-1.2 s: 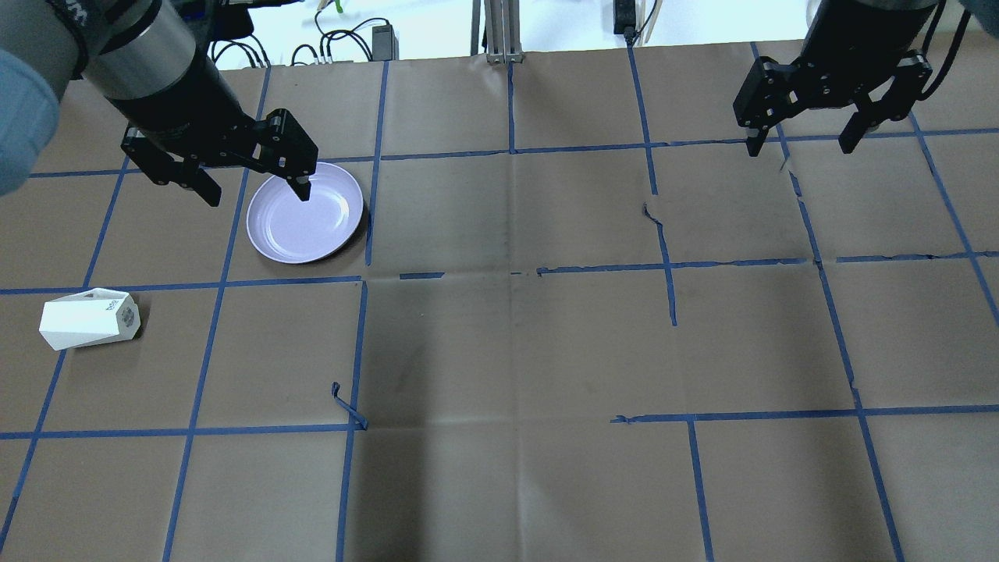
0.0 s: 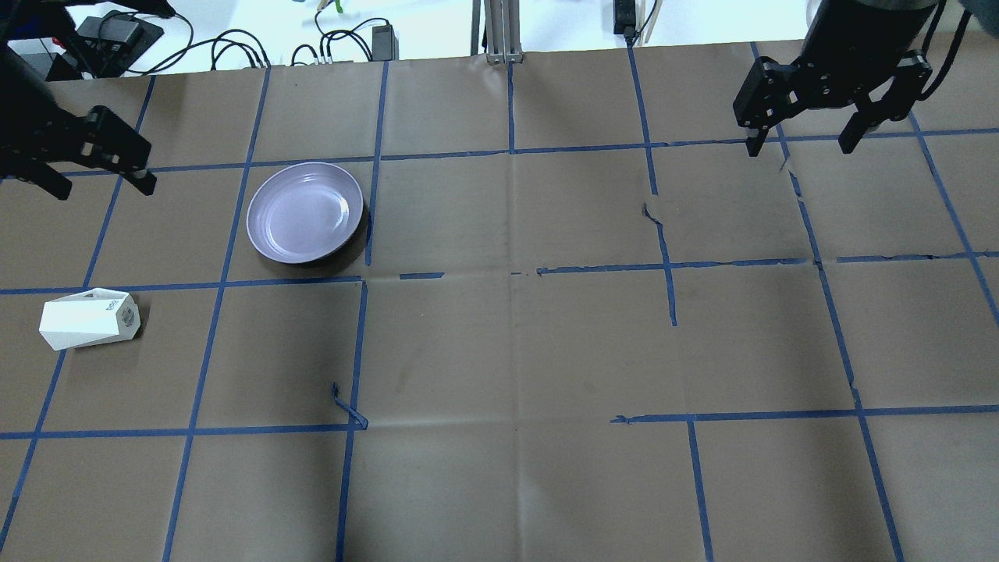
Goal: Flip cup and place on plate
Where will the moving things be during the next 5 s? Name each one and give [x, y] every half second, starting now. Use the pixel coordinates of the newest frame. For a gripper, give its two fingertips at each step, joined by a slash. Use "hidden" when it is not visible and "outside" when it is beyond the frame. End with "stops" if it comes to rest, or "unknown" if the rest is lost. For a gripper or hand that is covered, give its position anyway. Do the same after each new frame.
white faceted cup: [91, 318] [91, 318] [91, 318] [91, 318] [90, 318] [84, 310] [78, 303] [103, 250] [166, 207] [229, 192] [257, 196]
robot's left gripper: [69, 194]/[148, 190] outside outside outside/[20, 285] [41, 309]/[55, 299] [72, 314]/[78, 309] [68, 297]/[69, 296] [83, 241]/[84, 241] [170, 191]/[172, 191] [250, 181]/[252, 181] [277, 189]/[279, 190]

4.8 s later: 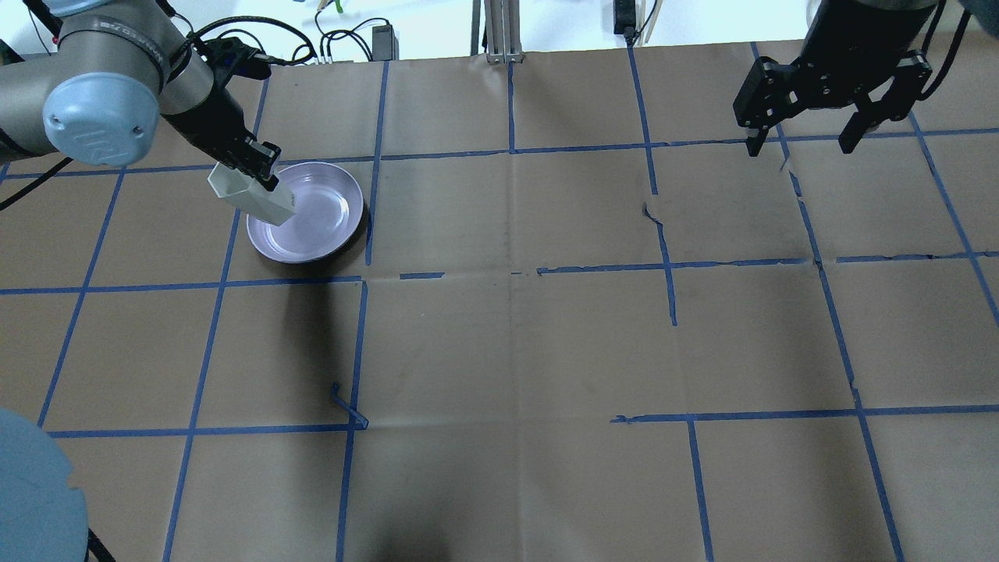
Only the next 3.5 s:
white faceted cup: [251, 194] [264, 198] [277, 202] [284, 204] stops
robot's left gripper: [268, 185]/[271, 186] [288, 194]/[290, 195] [300, 200]/[302, 201] [301, 207]/[308, 209] [282, 181]/[322, 194] [278, 158]/[336, 164] [259, 157]/[333, 160] [240, 167]/[318, 171]

